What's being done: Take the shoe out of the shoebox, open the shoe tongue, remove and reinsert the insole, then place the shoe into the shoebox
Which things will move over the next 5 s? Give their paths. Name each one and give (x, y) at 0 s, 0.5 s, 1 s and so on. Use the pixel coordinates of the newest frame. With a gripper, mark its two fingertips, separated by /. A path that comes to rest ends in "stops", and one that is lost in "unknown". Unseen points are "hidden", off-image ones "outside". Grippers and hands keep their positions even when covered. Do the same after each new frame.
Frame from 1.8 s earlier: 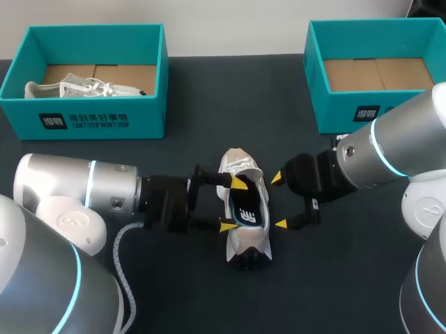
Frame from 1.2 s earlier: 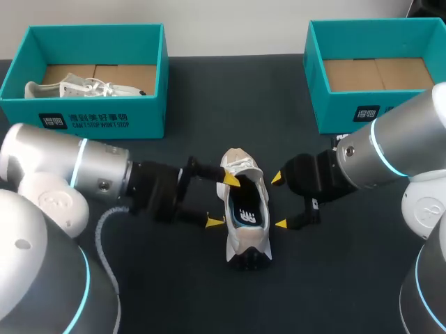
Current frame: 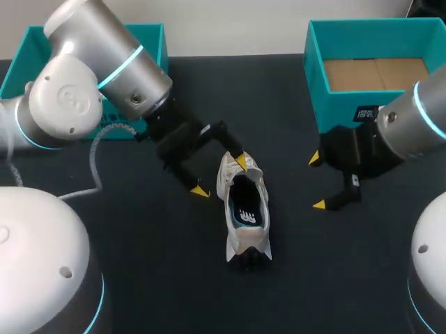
robot's left gripper: (244, 172)/(210, 196) (238, 172)/(202, 191) (239, 167)/(223, 171) (232, 176)/(231, 176) (236, 200)/(235, 200) (243, 214)/(242, 214) (247, 219)/(246, 219) (241, 223)/(240, 223) (246, 233)/(246, 233) (237, 223)/(236, 223) (237, 231)/(236, 231)
robot's right gripper: (317, 208)/(313, 170) (338, 192)/(333, 153) (344, 192)/(338, 153) stops

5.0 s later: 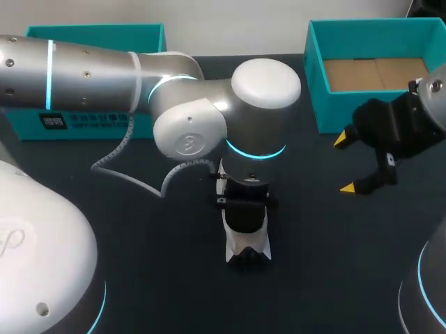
robot's left gripper: (237, 231)/(236, 231) (243, 235)/(242, 235) (246, 235)/(246, 235) (253, 234)/(252, 234) (256, 227)/(255, 227) (246, 235)/(245, 235) (248, 240)/(248, 240) (241, 225)/(240, 225) (248, 219)/(247, 219) (247, 207)/(240, 208) (262, 207)/(228, 212)

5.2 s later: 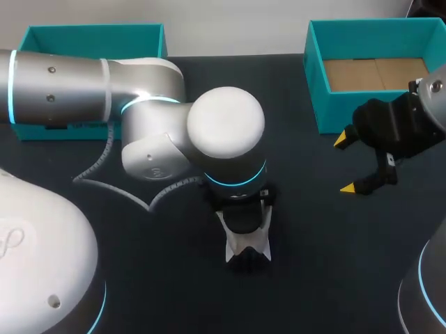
robot's left gripper: (263, 207)/(225, 212) (262, 188)/(224, 196) (250, 186)/(238, 188) (245, 200)/(239, 201) (250, 199)/(240, 201) (251, 191)/(220, 205) (250, 194)/(218, 218) (244, 200)/(227, 237) (249, 222)/(247, 262) (249, 232)/(248, 267) (249, 251)/(250, 266)

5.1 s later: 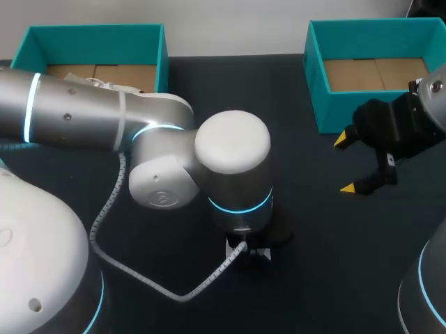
beige sneaker: (244, 208) (233, 180) (223, 151) (212, 122) (192, 106) (130, 71) (80, 54) (62, 42) (50, 28) (42, 14) (41, 10)
robot's left gripper: (249, 254)/(250, 266) (243, 244)/(243, 250) (226, 202)/(226, 208) (207, 172)/(206, 178) (184, 157)/(181, 163) (111, 106)/(108, 111) (49, 90)/(45, 94) (50, 87)/(46, 90) (29, 67)/(25, 70) (18, 42)/(14, 45) (20, 37)/(16, 40)

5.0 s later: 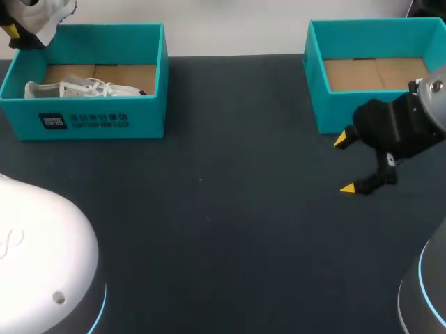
beige sneaker: (41, 10) (42, 10) (43, 8) (49, 5) (60, 10) (66, 23) (72, 33) (80, 40) (88, 48) (95, 57) (99, 62)
robot's left gripper: (20, 37)/(16, 40) (21, 35)/(18, 37) (17, 31)/(12, 33) outside outside (4, 19)/outside (19, 29)/(12, 27) (28, 40)/(21, 38) (41, 57)/(35, 56) (50, 67)/(44, 66) (53, 73)/(47, 72)

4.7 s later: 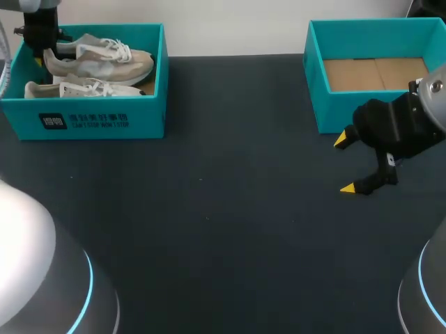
white sneaker with black logo: (85, 96) (85, 96) (85, 96) (85, 96) (85, 96) (85, 96) (85, 96) (84, 96) (85, 92) (75, 74) (68, 63)
robot's left gripper: (50, 69)/(44, 68) (57, 74)/(46, 73) (69, 62)/(40, 60) (66, 63)/(34, 60) (60, 73)/(27, 71) (53, 87)/(20, 86) (53, 100)/(23, 99) (48, 108)/(26, 108) (36, 106)/(30, 106) (20, 81)/(16, 80) (3, 51)/outside

